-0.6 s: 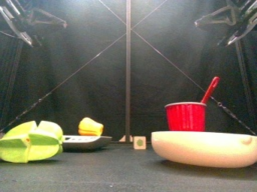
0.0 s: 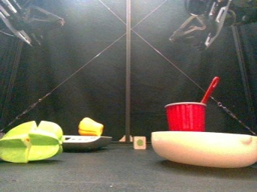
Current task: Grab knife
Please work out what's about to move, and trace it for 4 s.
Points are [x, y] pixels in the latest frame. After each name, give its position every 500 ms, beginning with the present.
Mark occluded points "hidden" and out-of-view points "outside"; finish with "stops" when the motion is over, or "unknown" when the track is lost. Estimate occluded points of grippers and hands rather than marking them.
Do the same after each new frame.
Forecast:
red plastic knife: [200, 109] [200, 109] [200, 109] [200, 109] [200, 109] [200, 108] [200, 104] [200, 100] [200, 98]
robot's left gripper: [47, 18] [46, 21] [46, 22] [46, 23] [46, 24] stops
robot's right gripper: [179, 33] [192, 42] [198, 46] [202, 57] [211, 74] [209, 80] [209, 82] [204, 74] [206, 63]

